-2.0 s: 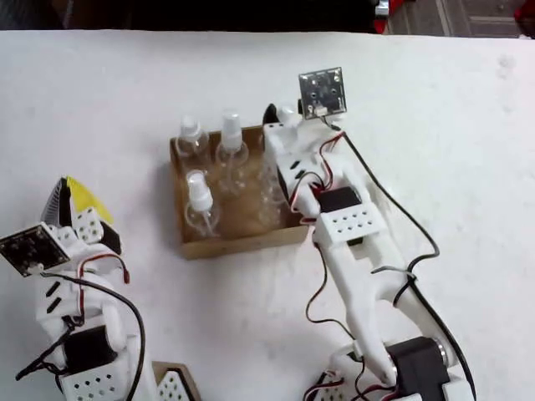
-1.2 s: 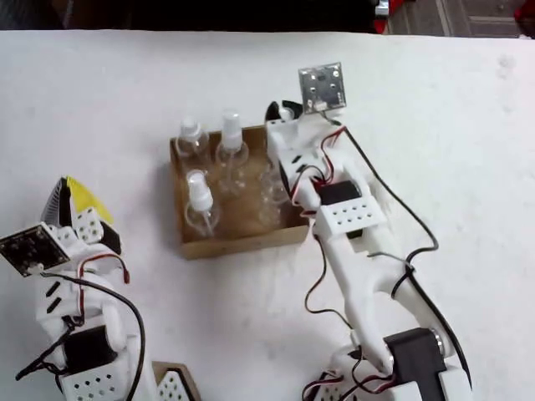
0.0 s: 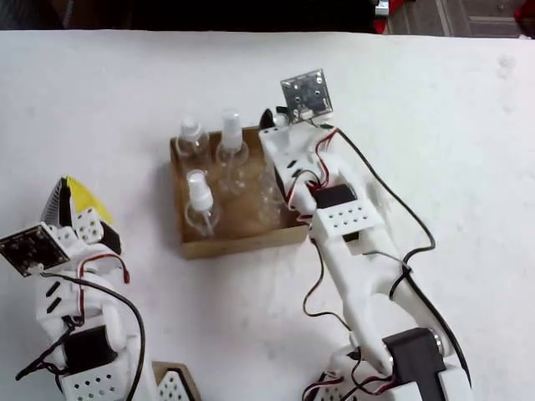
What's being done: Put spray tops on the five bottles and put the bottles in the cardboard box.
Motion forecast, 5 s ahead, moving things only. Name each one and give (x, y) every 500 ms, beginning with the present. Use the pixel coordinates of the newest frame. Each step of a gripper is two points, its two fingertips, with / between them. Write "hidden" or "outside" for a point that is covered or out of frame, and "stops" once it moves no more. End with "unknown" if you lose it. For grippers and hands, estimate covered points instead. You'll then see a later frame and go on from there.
white spray top: (381, 197) (381, 197) (381, 197) (381, 197) hidden hidden hidden (369, 144) (358, 139) (289, 108) (288, 108)
left gripper: (63, 178)/(69, 176) (63, 178)/(69, 176) (63, 178)/(69, 176) (63, 178)/(69, 176) (63, 178)/(69, 176) (63, 178)/(69, 176) (63, 178)/(69, 176) (63, 178)/(87, 165) stops
right gripper: (267, 109)/(278, 108) (316, 123)/(330, 122) (364, 137)/(382, 136) (391, 163)/(414, 164) (378, 175)/(399, 176) (369, 185)/(385, 185) (379, 159)/(395, 159) (353, 139)/(371, 134) (337, 122)/(366, 122) (269, 93)/(296, 89) (273, 92)/(296, 86)

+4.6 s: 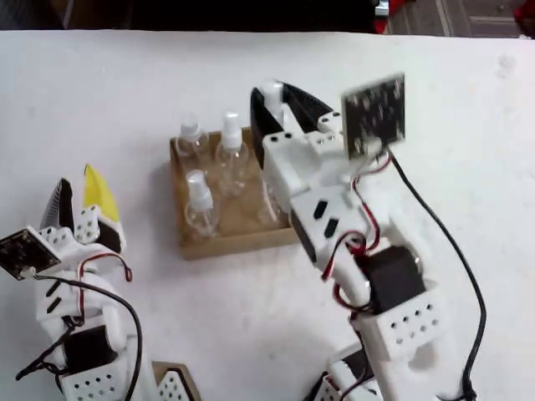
white spray top: (275, 102) (291, 109) (300, 106) (299, 109) (299, 114) (297, 131) (291, 150) (289, 163) (285, 172) stops
right gripper: (256, 88)/(282, 83) (277, 93)/(299, 87) (290, 87)/(313, 81) (289, 90)/(310, 86) (290, 95)/(311, 91) (287, 114)/(308, 111) (280, 137)/(300, 133) (277, 149)/(296, 148) (273, 160)/(293, 158) (270, 165)/(291, 161) (270, 165)/(290, 160)

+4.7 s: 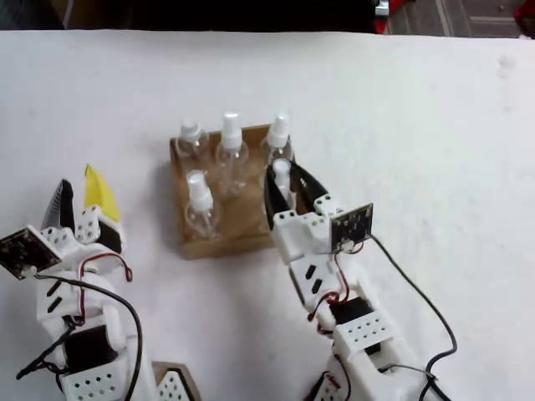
white spray top: (282, 175) (283, 175) (283, 180) (283, 180) (300, 190) (300, 188) (293, 190) (288, 191) stops
clear plastic bottle: (276, 204) (277, 204) (278, 206) (278, 206) (288, 208) stops
left gripper: (64, 179)/(88, 165) (64, 179)/(88, 165) (64, 179)/(88, 165) (64, 179)/(88, 165) (64, 179)/(88, 165) (64, 179)/(88, 165) (64, 179)/(88, 165) (64, 179)/(88, 165) (64, 179)/(88, 164) (68, 175)/(88, 164) (86, 162)/(93, 163)
right gripper: (270, 165)/(291, 161) (271, 165)/(290, 160) (271, 170)/(292, 165) (269, 170)/(289, 165) (273, 194)/(314, 174) (272, 192)/(319, 173) (271, 187)/(337, 170) (272, 181)/(355, 166) (279, 175)/(363, 163) (311, 166)/(376, 158) (366, 139)/(376, 140)

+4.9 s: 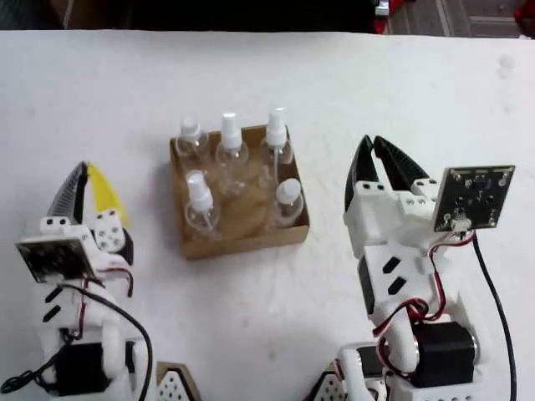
clear spray bottle: (275, 148) (275, 148) (275, 148) (275, 148) (282, 150) (288, 151) stops
clear spray bottle: (232, 155) (232, 155) (232, 155) (232, 155) (239, 153) (244, 151) stops
clear spray bottle: (194, 149) (194, 149) (194, 149) (194, 149) (202, 145) (208, 141) stops
left gripper: (83, 162)/(89, 163) (100, 164)/(106, 164) (117, 165)/(123, 166) (134, 167)/(140, 167) (154, 157)/(160, 157) (156, 137)/(163, 137) (94, 89)/(100, 88) (61, 96)/(68, 94) (68, 124)/(74, 123) (72, 156)/(79, 155) (82, 181)/(88, 181)
right gripper: (367, 135)/(377, 136) (362, 153)/(371, 154) (358, 170)/(366, 171) (353, 187)/(360, 189) (352, 189)/(360, 191) (352, 191)/(360, 193) (352, 194)/(359, 196) (345, 197)/(352, 199) (347, 202)/(354, 204) (347, 209)/(354, 210) (347, 209)/(353, 210)

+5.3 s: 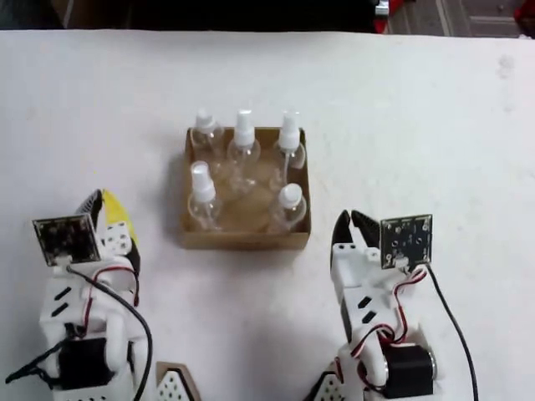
left gripper: (99, 190)/(104, 189) (119, 220)/(125, 219) (128, 240)/(135, 239) (138, 261)/(144, 260) (143, 271)/(149, 270) (144, 274)/(150, 273) (145, 278)/(152, 276) (145, 278)/(152, 277) (149, 278)/(155, 277) stops
right gripper: (345, 210)/(352, 211) (340, 208)/(348, 209) (337, 236)/(346, 236) (335, 264)/(344, 264) (335, 275)/(345, 275) (337, 276)/(346, 276) (339, 277)/(348, 276) (344, 277)/(354, 277) (344, 277)/(354, 277) (346, 276)/(355, 276) (350, 276)/(359, 276)

